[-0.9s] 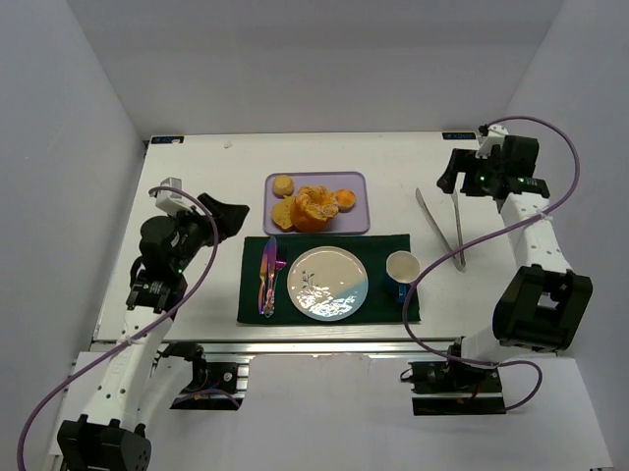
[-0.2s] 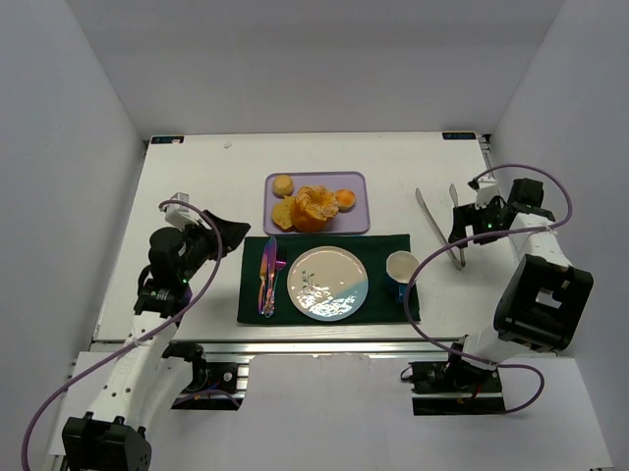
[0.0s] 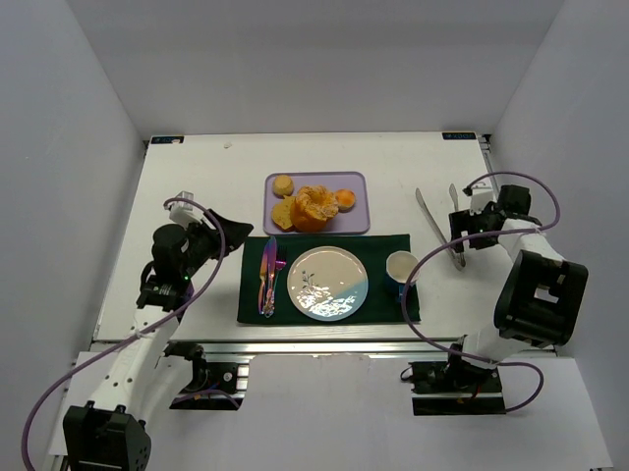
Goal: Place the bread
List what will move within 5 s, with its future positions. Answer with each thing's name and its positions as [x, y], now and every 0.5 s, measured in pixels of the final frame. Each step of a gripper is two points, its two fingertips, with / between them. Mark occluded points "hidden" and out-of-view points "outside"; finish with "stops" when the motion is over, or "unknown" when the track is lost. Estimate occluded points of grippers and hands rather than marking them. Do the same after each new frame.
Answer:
metal tongs: [446, 226] [446, 224] [440, 210] [394, 206] [350, 206] [352, 209] [355, 212] [356, 213] [363, 252] [360, 269] [372, 258]
large round bread: [313, 208] [313, 208] [313, 208] [313, 208] [313, 208] [313, 207] [312, 206] [304, 205] [314, 250] [323, 268] [323, 269]
robot's left gripper: [239, 230]/[251, 225] [241, 232]/[253, 226] [241, 232]/[253, 226] [239, 233]/[251, 228] [236, 238]/[247, 232] [236, 239]/[248, 233] stops
robot's right gripper: [452, 245]/[479, 239] [442, 240]/[463, 236] [445, 231]/[445, 231] [373, 202]/[377, 193] [362, 218]/[365, 203] [365, 226]/[369, 214] [367, 217]/[369, 212] [372, 222]/[373, 217] [388, 260]/[388, 254] [392, 274]/[389, 257] [389, 267]/[388, 251]

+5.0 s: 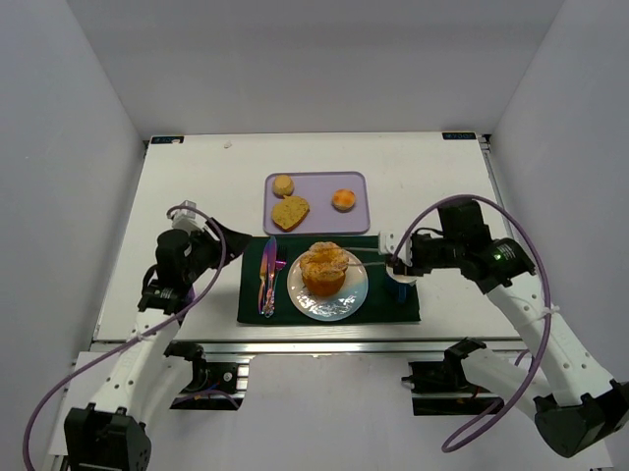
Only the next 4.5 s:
metal tongs: [374, 257] [378, 214] [379, 202] [379, 220] [379, 221] [379, 221] [379, 219] [412, 226] [440, 233] [444, 234]
small orange bun: [344, 199] [344, 199] [344, 199] [341, 199] [341, 199] [341, 199] [335, 206] stops
robot's left gripper: [239, 242]/[251, 236] [250, 214]/[262, 209] [235, 237]/[248, 232] [231, 251]/[244, 244] stops
robot's right gripper: [387, 263]/[387, 249] [374, 204]/[377, 200] [385, 209]/[397, 194] [384, 217]/[396, 203] [385, 217]/[399, 203] [384, 216]/[397, 204] [391, 222]/[391, 222] [427, 202]/[427, 202] [451, 236]/[454, 236] [450, 204]/[479, 200]

